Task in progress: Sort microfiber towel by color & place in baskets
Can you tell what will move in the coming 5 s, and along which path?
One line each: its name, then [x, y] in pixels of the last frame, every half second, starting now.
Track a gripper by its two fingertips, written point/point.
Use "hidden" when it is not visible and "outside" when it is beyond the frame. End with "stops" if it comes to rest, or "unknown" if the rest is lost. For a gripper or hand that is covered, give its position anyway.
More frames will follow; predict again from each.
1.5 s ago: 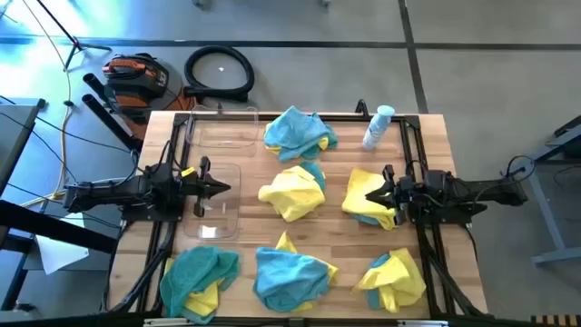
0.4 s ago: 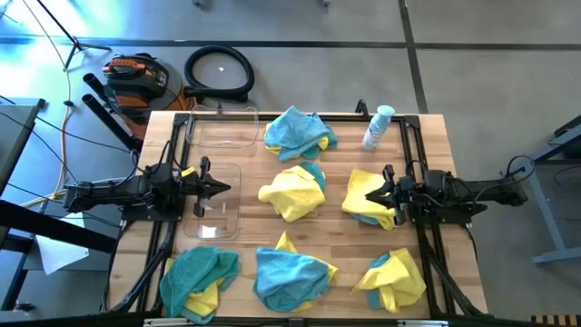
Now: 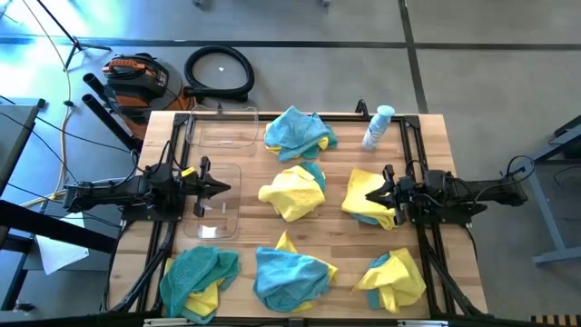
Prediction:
robot's right gripper: [365, 198]/[365, 196] [365, 198]/[365, 197] [365, 198]/[365, 196] [365, 198]/[365, 196] [365, 198]/[365, 196] [365, 198]/[365, 196] [364, 189]/[364, 189] [364, 171]/[364, 171] [358, 169]/[358, 169] [354, 168]/[354, 168] [340, 172]/[340, 172]

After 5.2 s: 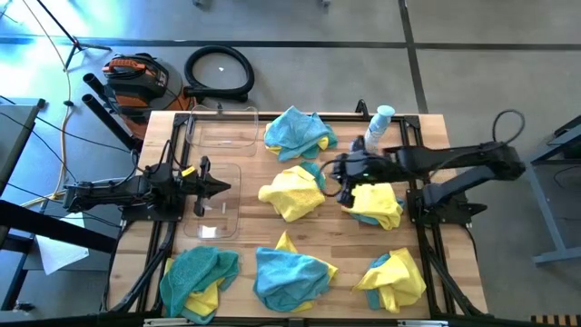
yellow microfiber towel: [292, 193] [292, 193] [292, 193] [292, 194] [291, 190] [289, 181] [277, 171] [251, 174] [229, 187] [220, 201] [217, 210]
robot's left gripper: [231, 187]/[231, 187] [231, 187]/[231, 187] [231, 187]/[231, 187] [231, 187]/[231, 187] [224, 177]/[224, 177] [217, 154]/[217, 154] [242, 151]/[243, 153] [231, 152]/[233, 161] [214, 149]/[215, 159] [213, 153]/[215, 162] [211, 155]/[213, 164]
robot's right gripper: [328, 176]/[328, 176] [313, 191]/[313, 191] [306, 200]/[308, 191] [297, 201]/[301, 190] [301, 192]/[301, 191] [308, 173]/[308, 173] [290, 167]/[290, 167] [254, 172]/[254, 171] [235, 183]/[235, 182] [216, 198]/[217, 190] [244, 191]/[246, 181]

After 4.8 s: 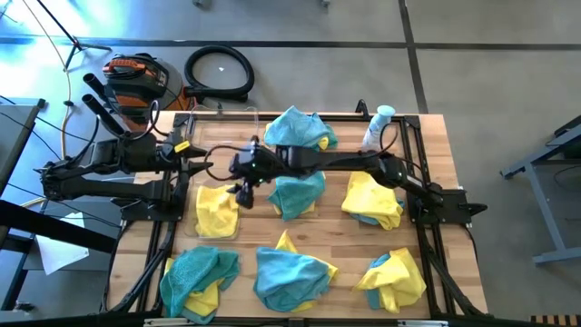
blue microfiber towel: [296, 133] [296, 133] [296, 133] [296, 133] [296, 133] [296, 133] [296, 133] [296, 134] [296, 134] [290, 126] [259, 126]
robot's left gripper: [212, 154]/[214, 163] [211, 155]/[213, 164] [213, 155]/[215, 164] [236, 160]/[240, 168] [261, 157]/[266, 164] [280, 124]/[287, 130] [291, 121]/[297, 126] [291, 130]/[297, 134] [295, 127]/[295, 127] [283, 92]/[283, 92] [230, 61]/[230, 61]
robot's right gripper: [230, 192]/[233, 181] [258, 193]/[260, 187] [298, 185]/[298, 184] [328, 190]/[328, 190] [348, 192]/[348, 192] [349, 188]/[349, 188] stops

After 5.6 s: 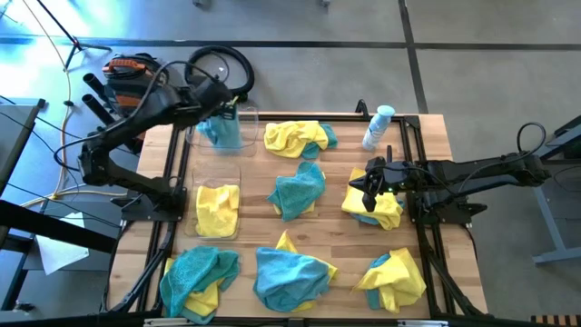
robot's left gripper: [211, 102]/[211, 102] [224, 126]/[224, 126] [231, 133]/[231, 133] [231, 135]/[235, 135] [229, 123]/[234, 123] [241, 122]/[246, 124] [274, 148]/[274, 148] [278, 180]/[278, 180] [267, 190]/[267, 190] [244, 193]/[244, 193] [242, 198]/[242, 198]
robot's right gripper: [349, 184]/[349, 184] [349, 184]/[349, 184] [349, 178]/[349, 178] [351, 173]/[351, 173] [351, 174]/[351, 174] [351, 174]/[351, 174] [351, 174]/[351, 174] [351, 177]/[351, 177] [344, 187]/[344, 187] [328, 217]/[328, 217] [319, 258]/[320, 254]

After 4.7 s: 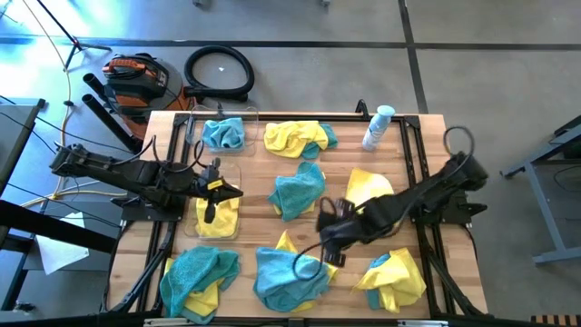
blue microfiber towel: [289, 278] [289, 278] [289, 278] [290, 268] [293, 240] [295, 213] [302, 188] [300, 182] [259, 147] [226, 122] [228, 130]
robot's left gripper: [243, 194]/[243, 194] [242, 198]/[242, 198] [242, 199]/[242, 199] [246, 189]/[245, 195] [268, 174]/[268, 191] [308, 173]/[310, 190] [311, 167]/[315, 182] [305, 160]/[305, 160] [251, 100]/[251, 100] [235, 102]/[235, 102] [240, 126]/[240, 127]
robot's right gripper: [326, 237]/[326, 237] [315, 265]/[317, 257] [314, 267]/[314, 265] [323, 234]/[323, 234] [325, 201]/[325, 201] [306, 187]/[306, 187] [313, 172]/[313, 172] [314, 167]/[315, 161] [317, 157]/[322, 148] [309, 156]/[316, 149] [308, 155]/[315, 148]

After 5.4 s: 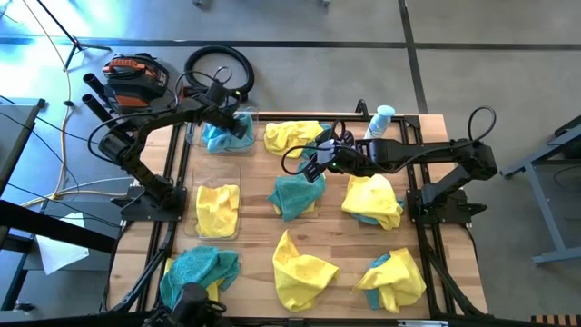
robot's left gripper: [238, 126]/[242, 129] [226, 113]/[231, 116] [224, 131]/[231, 133] [228, 142]/[234, 143] [223, 118]/[230, 119] [226, 124]/[232, 126] [228, 130]/[235, 131] [227, 111]/[234, 113] [247, 125]/[252, 129] [269, 149]/[271, 157] [276, 174]/[276, 183]
robot's right gripper: [308, 154]/[315, 148] [308, 154]/[315, 147] [308, 154]/[315, 147] [308, 154]/[315, 147] [308, 154]/[315, 147] [308, 154]/[315, 147] [308, 154]/[315, 147] [317, 157]/[324, 150] [334, 184]/[340, 177] [366, 208]/[369, 199] [390, 230]/[390, 220]

